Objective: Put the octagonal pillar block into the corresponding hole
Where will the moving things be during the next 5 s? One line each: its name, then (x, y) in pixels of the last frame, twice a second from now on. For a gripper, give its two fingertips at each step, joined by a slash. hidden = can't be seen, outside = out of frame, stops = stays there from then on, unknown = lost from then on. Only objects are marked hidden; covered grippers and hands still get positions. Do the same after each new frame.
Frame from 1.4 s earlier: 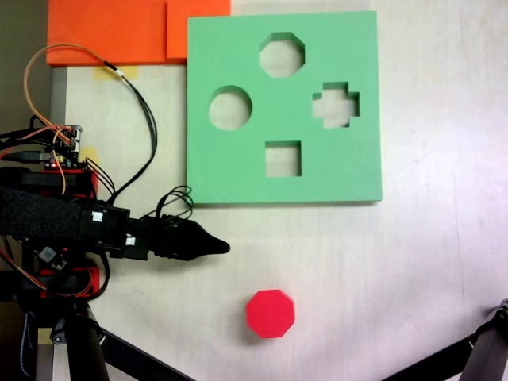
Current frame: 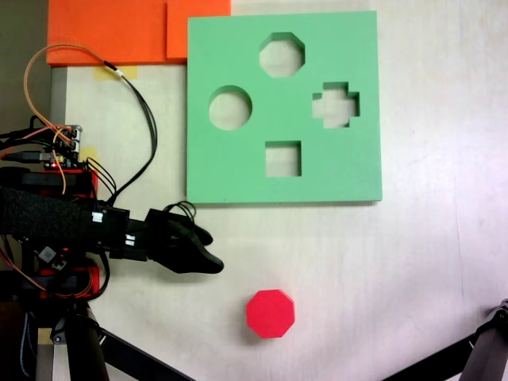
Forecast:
red octagonal block: (271, 314) (271, 314) (271, 314) (271, 314) (271, 314) (271, 314) (271, 314) (271, 312) (264, 304) (251, 293) (260, 225)
gripper: (228, 255)/(203, 238) (247, 262)/(220, 230) (278, 308)/(225, 242) (300, 319)/(243, 248) (312, 323)/(255, 253) (311, 336)/(256, 265) (305, 339)/(253, 271) (290, 325)/(253, 275) (283, 319)/(249, 274) (265, 309)/(232, 265) (281, 239)/(237, 203)

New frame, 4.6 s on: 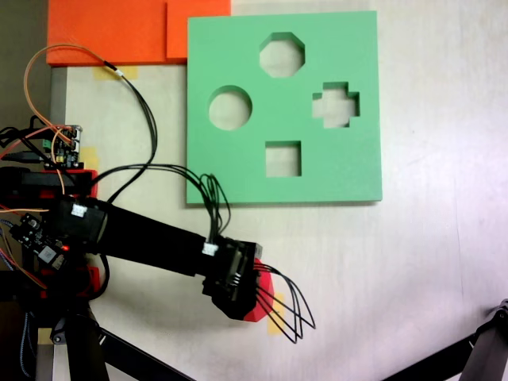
red octagonal block: (248, 291) (260, 201) (264, 76) (268, 64) (277, 55) (280, 53) stops
gripper: (267, 306)/(233, 261) (289, 206)/(242, 174) (295, 75)/(241, 65) (302, 61)/(250, 51) (308, 50)/(257, 41) (313, 48)/(263, 39) (317, 49)/(266, 40) (345, 43)/(262, 28) (347, 174)/(281, 158) (331, 249)/(287, 231) (261, 228)/(239, 226)

